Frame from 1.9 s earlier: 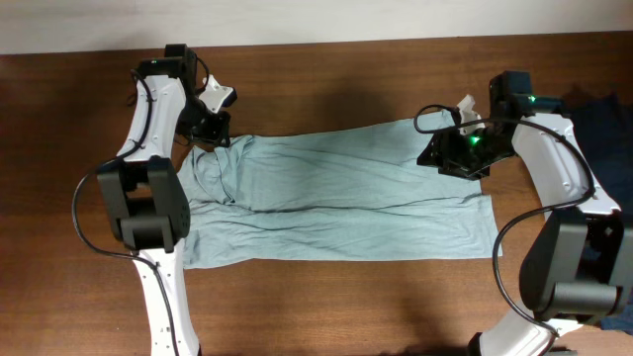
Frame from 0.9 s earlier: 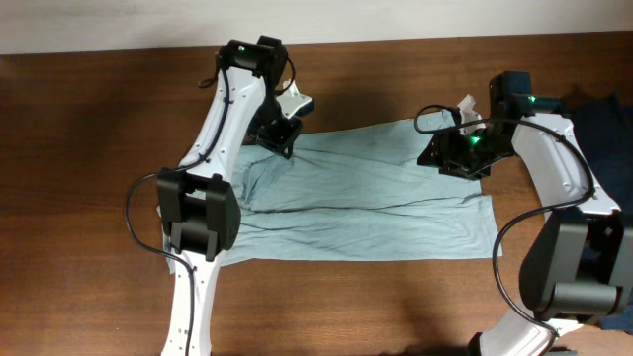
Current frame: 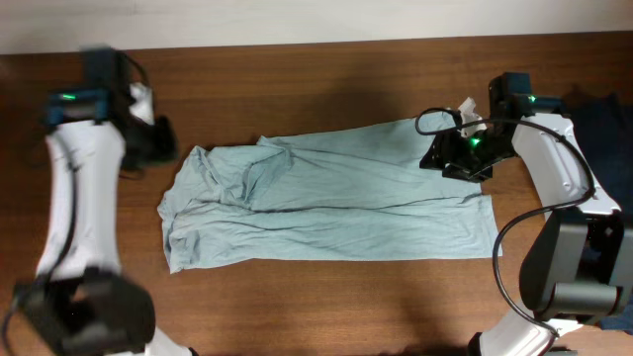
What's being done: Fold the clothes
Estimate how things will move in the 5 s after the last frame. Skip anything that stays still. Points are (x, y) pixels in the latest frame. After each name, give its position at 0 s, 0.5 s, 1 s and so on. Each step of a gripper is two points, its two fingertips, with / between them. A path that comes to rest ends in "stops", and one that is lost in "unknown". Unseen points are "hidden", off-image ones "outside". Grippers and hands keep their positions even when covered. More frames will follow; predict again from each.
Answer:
robot's left gripper: (159, 162)/(180, 156) (226, 191)/(243, 181) (224, 196)/(240, 186) (233, 186)/(233, 186) (233, 190)/(233, 190) (224, 180)/(226, 179) (223, 190)/(223, 190) (191, 189)/(193, 188) (195, 177)/(219, 173) (244, 176)/(244, 176) (256, 199)/(256, 199)

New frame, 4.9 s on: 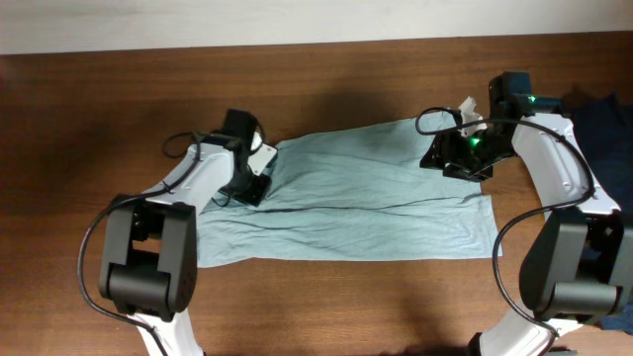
robot's left gripper: (252, 194)/(252, 194) (231, 158)/(237, 160) (208, 165)/(208, 165) (208, 163)/(208, 163) (202, 159)/(202, 159) (174, 149)/(184, 149) (164, 122)/(182, 123) (161, 76)/(203, 79) (156, 78)/(207, 82) (152, 95)/(202, 97) (166, 112)/(211, 112)
robot's right gripper: (422, 164)/(443, 172) (423, 164)/(445, 172) (423, 164)/(445, 172) (422, 161)/(424, 162) (430, 176)/(431, 176) (432, 176)/(441, 179) (435, 133)/(466, 140) (459, 94)/(500, 97) (456, 102)/(492, 100) (441, 116)/(473, 114) (442, 107)/(472, 105)

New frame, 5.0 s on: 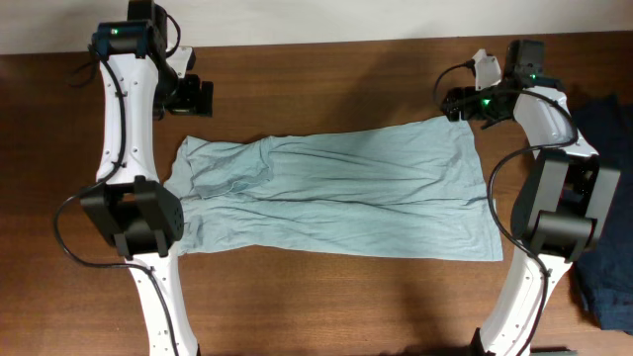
robot's left gripper: (166, 112)/(211, 112) (166, 114)/(211, 114) (166, 117)/(211, 117) (167, 116)/(212, 115) (166, 116)/(212, 115) (166, 115)/(212, 115) (167, 117)/(211, 116) (165, 122)/(210, 121) (159, 123)/(204, 121) (158, 122)/(204, 121) (139, 114)/(188, 111)
robot's right gripper: (442, 107)/(472, 105) (434, 108)/(464, 110) (435, 117)/(461, 117) (449, 116)/(472, 117) (455, 122)/(464, 123) (461, 121)/(461, 121) (468, 118)/(468, 118) (467, 152)/(467, 152) (473, 175)/(473, 175) (477, 180)/(478, 180) (469, 171)/(489, 177)

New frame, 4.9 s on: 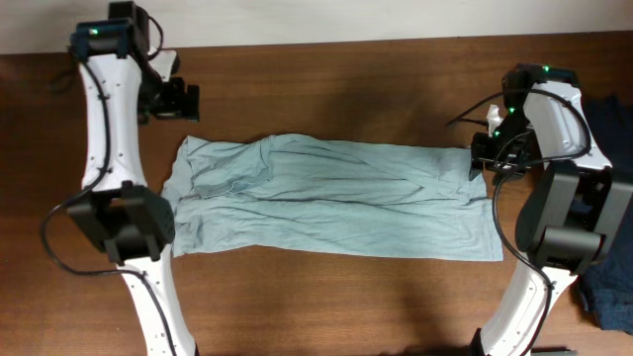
robot's left gripper: (149, 118)/(196, 116) (150, 86)/(209, 94) (238, 97)/(267, 130) (253, 122)/(267, 145) (242, 115)/(262, 142) (252, 113)/(269, 136) (259, 123)/(270, 139) (265, 150)/(266, 151) (257, 176)/(257, 176) (255, 158)/(259, 161) (252, 144)/(252, 145)
robot's right gripper: (470, 178)/(491, 182) (490, 88)/(527, 90) (494, 93)/(532, 99) (493, 96)/(531, 102) (489, 97)/(527, 104) (489, 101)/(526, 108) (488, 104)/(526, 110) (488, 104)/(525, 111) (488, 104)/(525, 111) (482, 114)/(517, 124) (482, 115)/(517, 124)

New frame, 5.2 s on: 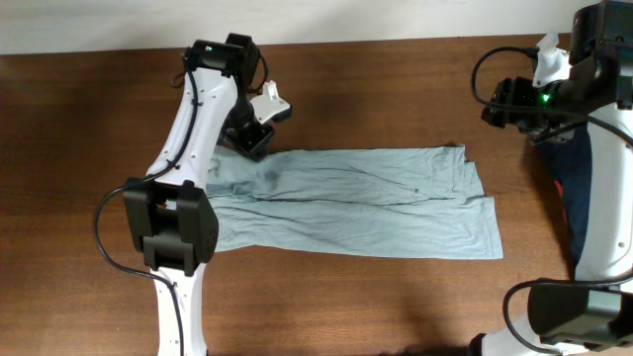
robot's left gripper: (254, 154)/(259, 157) (237, 170)/(243, 173) (142, 145)/(151, 143) (213, 174)/(220, 174) (197, 184)/(204, 185) (178, 185)/(193, 185) (215, 145)/(237, 152) (242, 143)/(267, 155) (243, 142)/(269, 155) (259, 149)/(277, 160) (253, 147)/(255, 149)
robot's right gripper: (483, 115)/(517, 124) (481, 114)/(520, 125) (467, 132)/(495, 140) (452, 162)/(457, 164) (458, 171)/(460, 171) (464, 166)/(471, 168) (453, 163)/(476, 172) (457, 178)/(460, 180) stops

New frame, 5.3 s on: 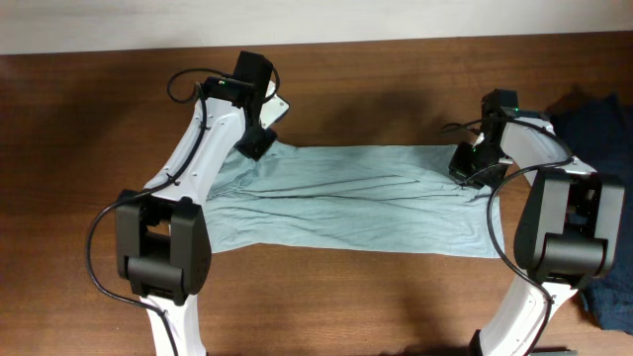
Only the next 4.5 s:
robot's left gripper: (246, 142)/(253, 147) (251, 149)/(268, 162) (262, 160)/(277, 172) (259, 160)/(269, 169) (254, 162)/(257, 164) (240, 167)/(243, 169) (233, 175)/(234, 177) (226, 182)/(226, 183) (225, 193)/(225, 193) (224, 194)/(234, 207)

